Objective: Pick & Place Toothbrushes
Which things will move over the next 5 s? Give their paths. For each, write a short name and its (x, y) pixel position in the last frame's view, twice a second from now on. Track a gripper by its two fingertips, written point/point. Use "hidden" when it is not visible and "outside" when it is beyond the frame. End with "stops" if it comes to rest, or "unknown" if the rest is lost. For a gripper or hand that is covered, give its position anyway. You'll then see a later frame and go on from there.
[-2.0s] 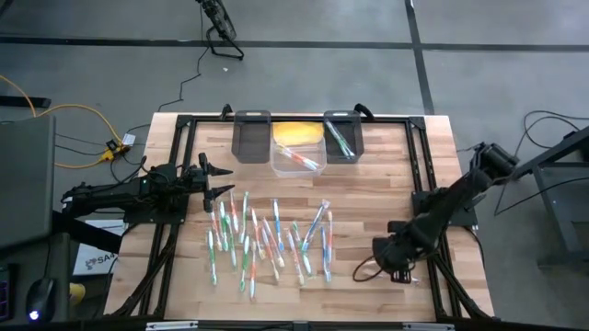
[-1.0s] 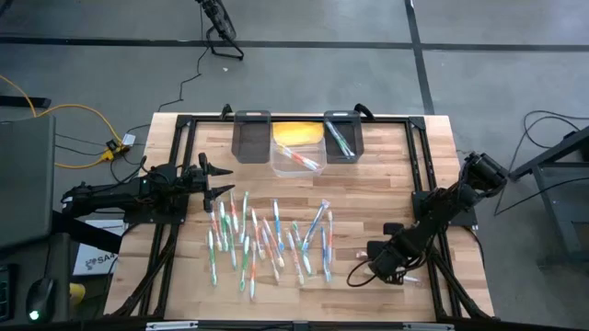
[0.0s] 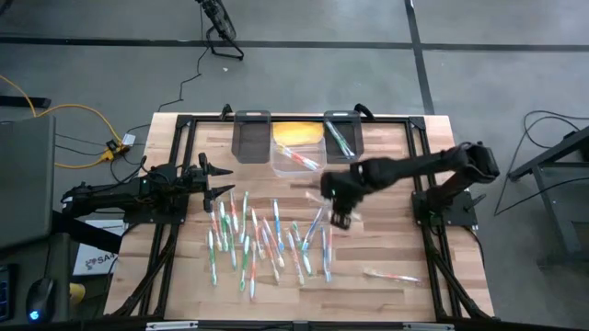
orange wrapped toothbrush: (333, 206) (308, 165) (298, 146) (297, 145) (299, 149) (300, 154) stops
robot's right gripper: (334, 209)/(334, 209) (309, 163)/(309, 162) (297, 146)/(297, 145) (300, 149)/(300, 148) (303, 152)/(303, 152) (302, 157)/(304, 153) (306, 166)/(310, 158) (328, 199)/(330, 189) (363, 237)/(366, 228) (375, 272)/(379, 263) (376, 281)/(379, 270)

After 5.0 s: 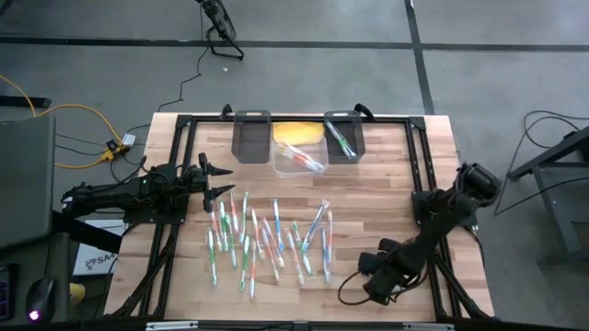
orange wrapped toothbrush: (391, 277) hidden (391, 272) (373, 251) (354, 223) (334, 184) (309, 160) (298, 148) stops
robot's right gripper: (376, 281)/(379, 270) (376, 280)/(378, 270) (377, 274)/(377, 273) (362, 258)/(362, 258) (344, 218)/(344, 218) (325, 178)/(325, 178) (296, 154)/(296, 153) (288, 139)/(288, 139) (290, 143)/(290, 142) (293, 153)/(296, 147) (302, 169)/(304, 162)

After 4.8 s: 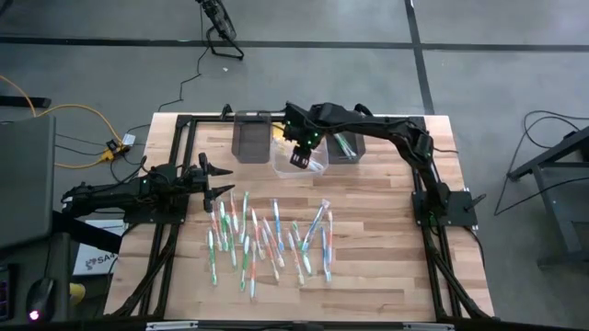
orange wrapped toothbrush: (330, 239) (330, 239) (330, 239) (330, 239) (330, 239) (336, 237) (335, 223) (326, 201) (314, 178) (302, 155) (301, 153)
robot's right gripper: (299, 155)/(302, 149) (314, 192)/(316, 185) (329, 211)/(335, 206) (327, 220)/(334, 217) (326, 223)/(333, 219) (331, 221)/(332, 221) (326, 212)/(326, 212) (310, 177)/(310, 177) (285, 140)/(285, 140) (288, 143)/(288, 142) (289, 149)/(290, 147)

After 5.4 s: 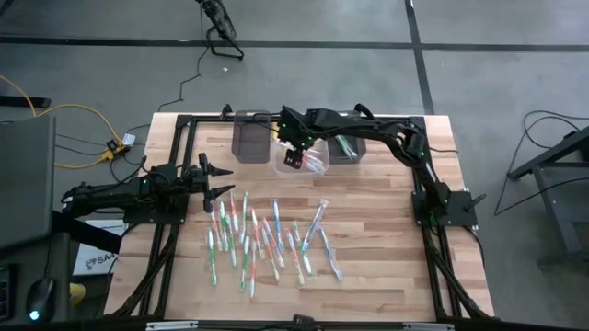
blue wrapped toothbrush: (331, 254) (331, 254) (331, 254) (331, 254) (331, 254) (331, 254) (332, 253) (341, 246) (353, 217) (339, 187) (322, 173)
robot's right gripper: (290, 156)/(295, 144) (290, 165)/(295, 153) (288, 186)/(293, 173) (277, 211)/(282, 196) (297, 236)/(305, 223) (317, 248)/(330, 240) (321, 252)/(332, 246) (335, 247)/(336, 246) (349, 205)/(349, 204) (332, 180)/(333, 179) (316, 177)/(316, 176)

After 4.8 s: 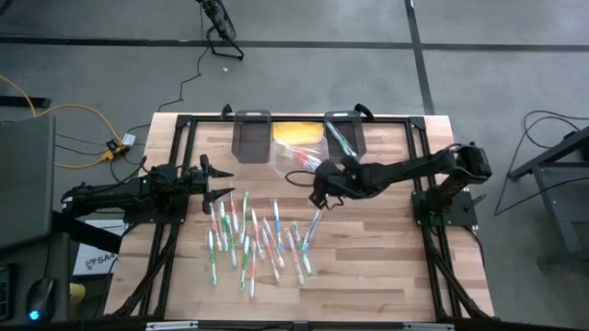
blue wrapped toothbrush: (329, 177) (312, 169) (297, 166) (281, 166) (277, 166) (275, 166) (274, 166) (274, 166) (269, 157) (252, 129) (248, 124)
robot's left gripper: (234, 176)/(235, 189) (233, 173)/(234, 185) (235, 167)/(236, 180) (252, 165)/(254, 181) (273, 162)/(275, 180) (279, 160)/(283, 177) (280, 165)/(282, 180) (281, 173)/(281, 174) (275, 163)/(275, 164) (248, 135)/(248, 135) (246, 136)/(246, 136)
robot's right gripper: (322, 178)/(322, 178) (310, 170)/(310, 169) (294, 164)/(295, 163) (279, 164)/(279, 164) (271, 165)/(271, 165) (271, 166)/(271, 166) (271, 166)/(271, 166) (271, 166)/(271, 165) (275, 168)/(278, 157) (292, 167)/(298, 154) (293, 167)/(299, 154)

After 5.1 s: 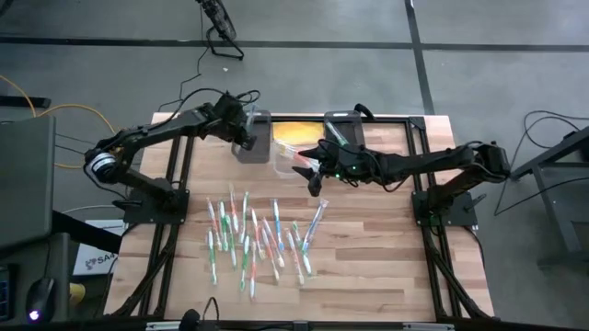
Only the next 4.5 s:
blue wrapped toothbrush: (248, 125) (248, 132) (252, 141) stops
blue wrapped toothbrush: (314, 226) (314, 226) (314, 226) (314, 226) (314, 226) (310, 222) (302, 208) (293, 191) (283, 174) (279, 168)
green wrapped toothbrush: (302, 248) (302, 248) (302, 248) (302, 248) (302, 248) (297, 243) (295, 238) stops
robot's left gripper: (245, 137)/(246, 137) (245, 139)/(247, 140) (245, 135)/(249, 138) (248, 127)/(252, 132) (251, 137)/(254, 142) (252, 137)/(256, 142) (254, 138)/(258, 143) (276, 165)/(275, 171) (281, 168)/(280, 175) (282, 165)/(280, 172)
robot's right gripper: (293, 167)/(299, 154) (293, 167)/(299, 154) (297, 173)/(302, 161) (316, 208)/(314, 193) (317, 222)/(312, 209) (318, 222)/(317, 219) (325, 213)/(325, 212) (299, 181)/(299, 181) (289, 176)/(289, 175) (286, 173)/(286, 172)

